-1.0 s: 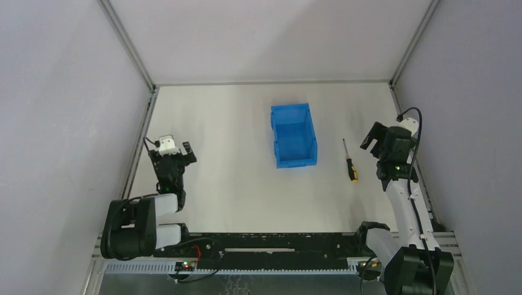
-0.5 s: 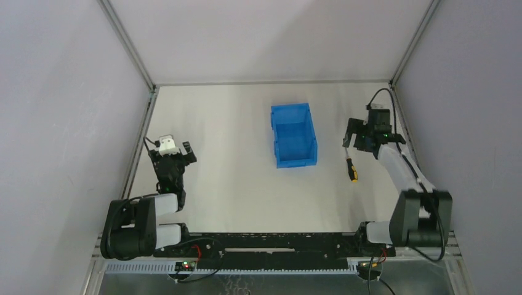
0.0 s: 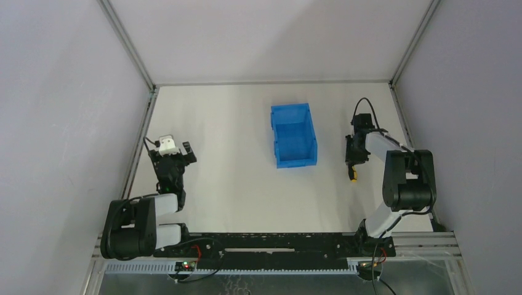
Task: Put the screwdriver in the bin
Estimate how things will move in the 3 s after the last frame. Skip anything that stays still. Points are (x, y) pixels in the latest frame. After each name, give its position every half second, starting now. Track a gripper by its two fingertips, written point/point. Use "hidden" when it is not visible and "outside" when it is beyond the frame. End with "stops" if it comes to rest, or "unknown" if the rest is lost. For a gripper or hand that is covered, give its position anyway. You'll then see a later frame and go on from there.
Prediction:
black and yellow screwdriver: (350, 162) (347, 154) (330, 130) (300, 135) (290, 140) (290, 144) (290, 144)
right gripper: (347, 163)/(353, 163) (345, 155)/(351, 155) (327, 132)/(333, 132) (297, 136)/(303, 135) (287, 142)/(293, 141) (282, 145)/(297, 143) (304, 131)/(318, 131)

